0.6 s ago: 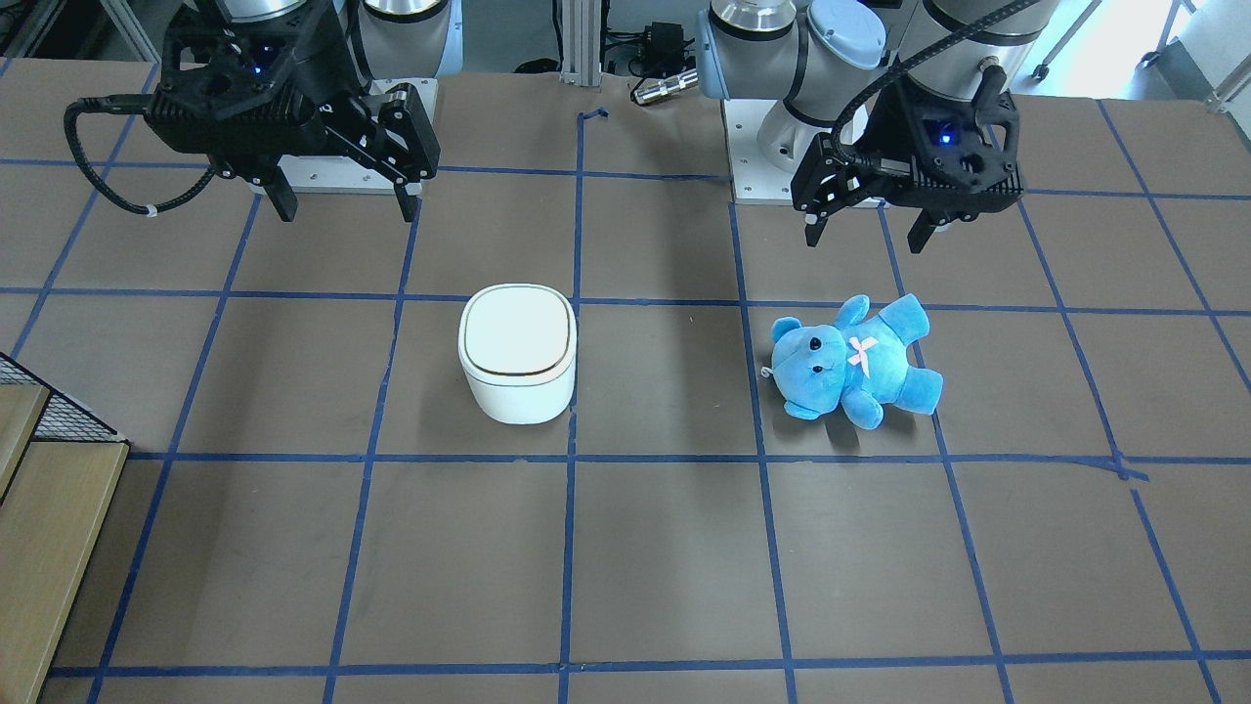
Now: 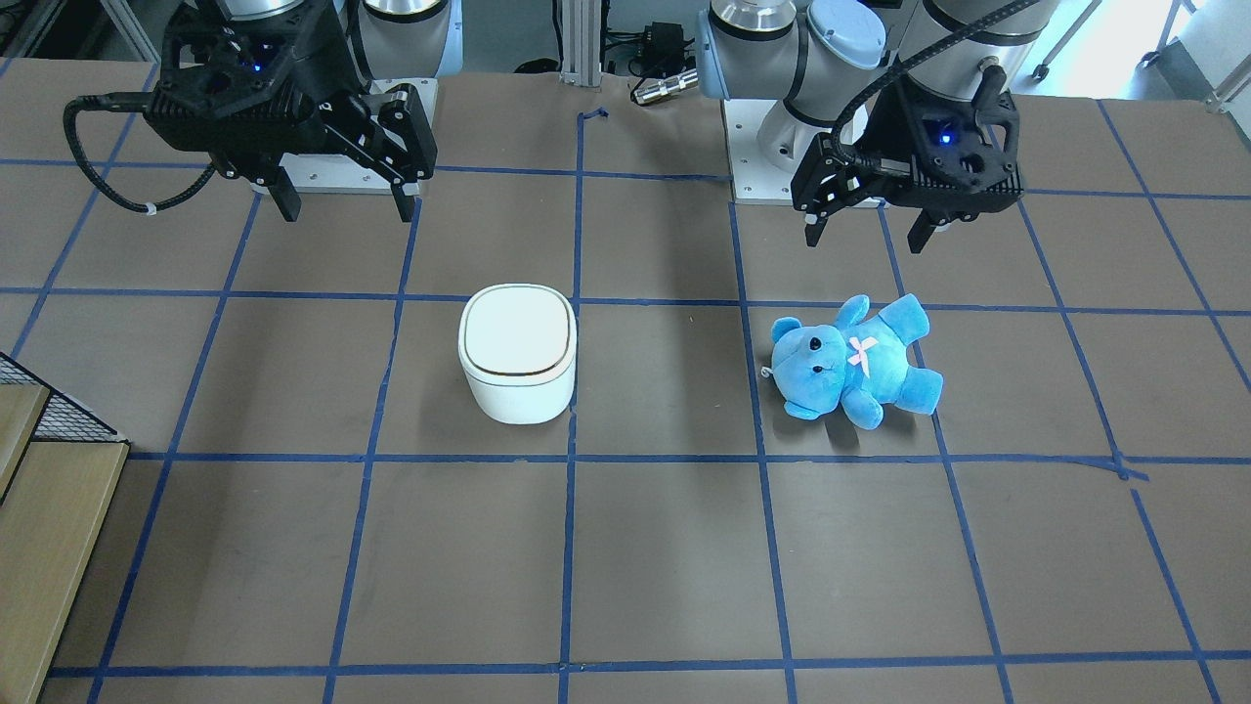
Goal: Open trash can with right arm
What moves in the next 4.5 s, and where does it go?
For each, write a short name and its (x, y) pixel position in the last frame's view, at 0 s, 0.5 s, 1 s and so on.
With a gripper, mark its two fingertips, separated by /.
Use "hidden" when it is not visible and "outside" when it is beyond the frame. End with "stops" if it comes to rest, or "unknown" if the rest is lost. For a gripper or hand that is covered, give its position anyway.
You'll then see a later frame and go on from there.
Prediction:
left gripper: (291, 219)/(407, 221) (400, 245)/(459, 246) (500, 271)/(508, 271) (496, 290)/(503, 290) (491, 309)/(499, 309) (486, 326)/(495, 326) (478, 306)/(502, 306) (459, 285)/(500, 286) (337, 266)/(420, 267) (237, 250)/(354, 252)

